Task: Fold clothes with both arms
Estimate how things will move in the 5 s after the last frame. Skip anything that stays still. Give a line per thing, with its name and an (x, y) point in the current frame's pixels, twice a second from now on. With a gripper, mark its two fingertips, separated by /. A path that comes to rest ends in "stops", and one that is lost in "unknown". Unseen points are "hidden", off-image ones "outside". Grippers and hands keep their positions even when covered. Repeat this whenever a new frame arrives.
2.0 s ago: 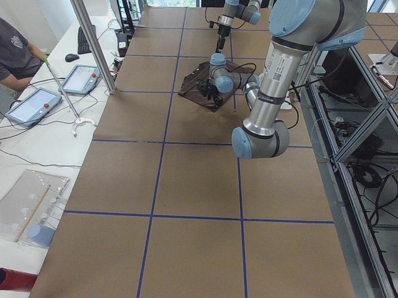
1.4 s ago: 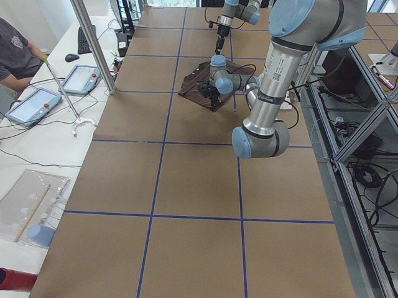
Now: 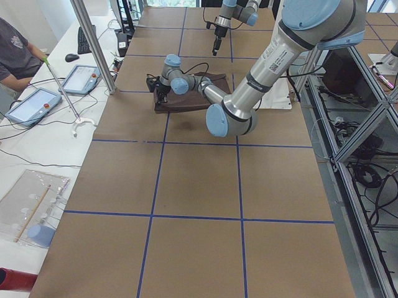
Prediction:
robot's left gripper: (160, 106)/(160, 105) (150, 103)/(149, 98) (147, 102)/(146, 89) (159, 96)/(158, 83) (164, 94)/(163, 82) (167, 94)/(166, 82) stops
robot's right gripper: (214, 56)/(213, 54) (213, 59)/(213, 56) (210, 67)/(210, 61) (212, 75)/(211, 67) (220, 81)/(217, 71) (222, 82)/(219, 73) (222, 82)/(219, 72) (220, 80)/(218, 69) (216, 75)/(214, 64) (214, 67)/(212, 57) (202, 70)/(201, 60)

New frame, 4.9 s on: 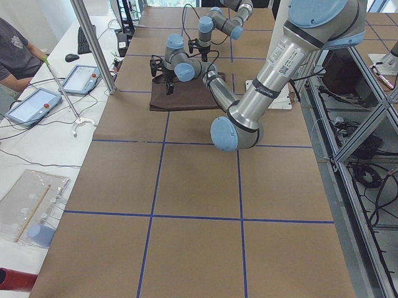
robot's left gripper: (168, 95)/(166, 82) (168, 95)/(167, 82) (168, 94)/(167, 81) (169, 94)/(167, 81) (169, 92)/(167, 80) (169, 91)/(168, 78) (189, 91)/(184, 78) (213, 99)/(206, 88) (225, 106)/(217, 96) (230, 106)/(222, 98) (230, 107)/(222, 100)
robot's right gripper: (204, 69)/(203, 59) (191, 78)/(190, 68) (190, 80)/(189, 70) (190, 79)/(189, 69) (186, 74)/(185, 64) (179, 69)/(179, 59) (182, 65)/(182, 58) (194, 63)/(193, 56) stops

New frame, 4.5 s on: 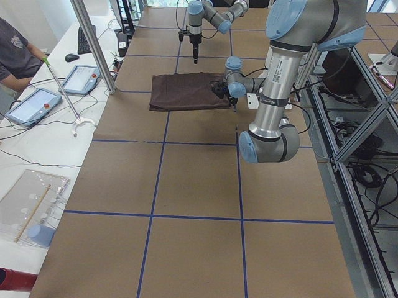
robot's left gripper: (230, 106)/(222, 98) (230, 107)/(222, 100) (230, 108)/(223, 101) (227, 105)/(227, 104) (230, 101)/(230, 101) (230, 99)/(230, 98) stops
robot's right gripper: (196, 64)/(196, 58) (196, 64)/(196, 57) (196, 64)/(196, 57) (196, 64)/(196, 57) (200, 65)/(201, 58) (213, 75)/(217, 68) (218, 78)/(223, 72) (219, 78)/(224, 71) stops

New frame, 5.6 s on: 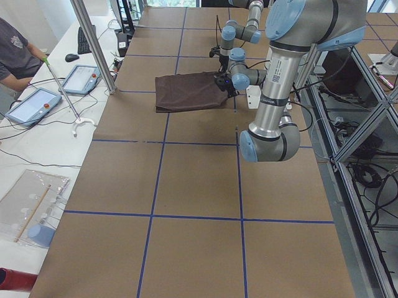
dark brown cloth: (193, 92) (196, 92) (200, 93) (201, 93) (199, 94) (196, 95) (192, 95) (190, 95) stops
robot's left gripper: (229, 98)/(229, 97) (229, 96)/(229, 96) (236, 93)/(236, 93) (246, 88)/(246, 88) (227, 91)/(227, 90) (203, 95)/(203, 94) (183, 102)/(183, 101) (162, 115)/(158, 106) (156, 116)/(154, 104) (142, 133)/(146, 119) (131, 177)/(144, 161)
robot's right gripper: (222, 78)/(223, 77) (221, 76)/(222, 76) (226, 72)/(226, 72) (233, 69)/(233, 69) (215, 69)/(215, 68) (190, 76)/(190, 76) (177, 79)/(178, 79) (163, 77)/(169, 73) (155, 62)/(162, 58) (161, 35)/(163, 28) (182, 14)/(181, 9)

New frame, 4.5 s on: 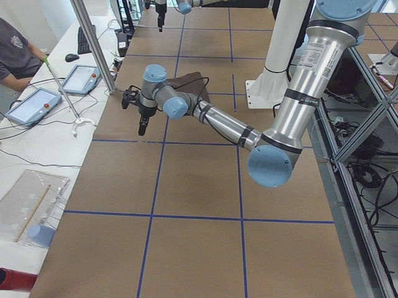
robot's left gripper: (142, 134)/(145, 120) (131, 178)/(145, 163) (143, 212)/(156, 193) (162, 217)/(171, 195) (173, 213)/(181, 192) (176, 215)/(184, 193) (175, 213)/(183, 192) (175, 212)/(182, 191) (176, 212)/(181, 190) stops
robot's right gripper: (161, 34)/(163, 28) (182, 13)/(181, 9) (191, 9)/(190, 5) (194, 10)/(192, 5) (194, 9)/(193, 4) (195, 7)/(195, 3) (200, 5)/(200, 1) stops

